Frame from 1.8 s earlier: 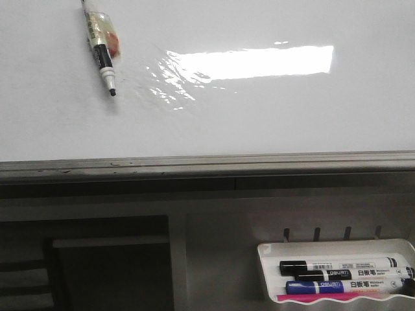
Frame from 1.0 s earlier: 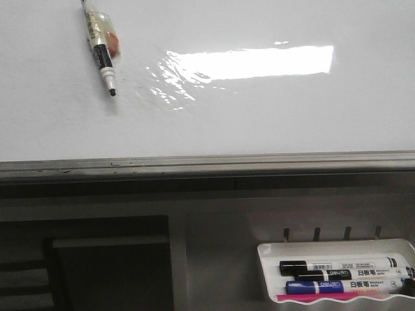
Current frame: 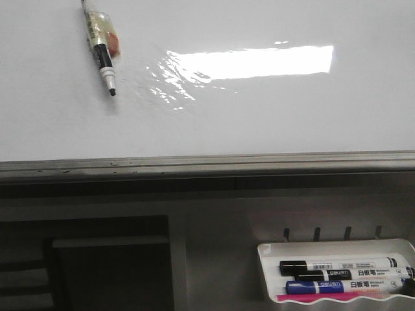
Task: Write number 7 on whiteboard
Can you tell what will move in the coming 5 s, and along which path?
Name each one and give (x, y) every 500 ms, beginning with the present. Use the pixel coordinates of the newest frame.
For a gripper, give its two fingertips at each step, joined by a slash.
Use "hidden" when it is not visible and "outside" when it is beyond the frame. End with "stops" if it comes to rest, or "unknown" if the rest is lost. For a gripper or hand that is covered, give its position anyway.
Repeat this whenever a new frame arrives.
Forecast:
black marker with taped red magnet: (99, 40) (99, 40) (99, 40) (99, 40) (99, 40) (107, 42) (117, 21) (155, 15) (188, 23) stops
left gripper: outside outside outside outside (121, 53)/(67, 68) (124, 32)/(101, 70) (123, 16)/(128, 52) (144, 35)/(157, 61) (164, 54)/(181, 82) (162, 53)/(178, 80) (161, 49)/(181, 75)
right gripper: outside outside outside outside outside outside outside outside (258, 6)/(240, 0) (249, 4)/(232, 0) (237, 1)/(220, 0)

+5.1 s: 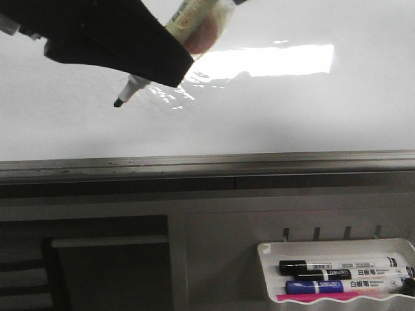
black marker with taped red magnet: (187, 23) (228, 3) (311, 3) (279, 4) (247, 5) (269, 5) (267, 54) (243, 37) (209, 2) (203, 6) (205, 6)
left gripper: (162, 45)/(186, 71) outside outside outside outside outside outside outside outside (185, 32)/(207, 65) (187, 33)/(207, 61)
right gripper: (236, 1)/(220, 0) outside outside outside outside outside (282, 60)/(280, 47) outside outside outside outside

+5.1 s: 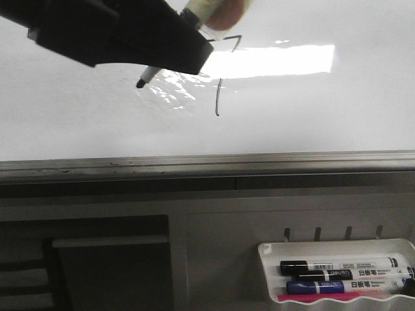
black marker with taped red magnet: (205, 6) (153, 15) (101, 24) (72, 30) (77, 32) (82, 34) stops
left gripper: (188, 34)/(207, 60) (148, 23)/(159, 59) (109, 12)/(112, 59) (86, 5)/(75, 51) (88, 4)/(52, 33) (89, 3)/(30, 14) outside outside outside outside outside

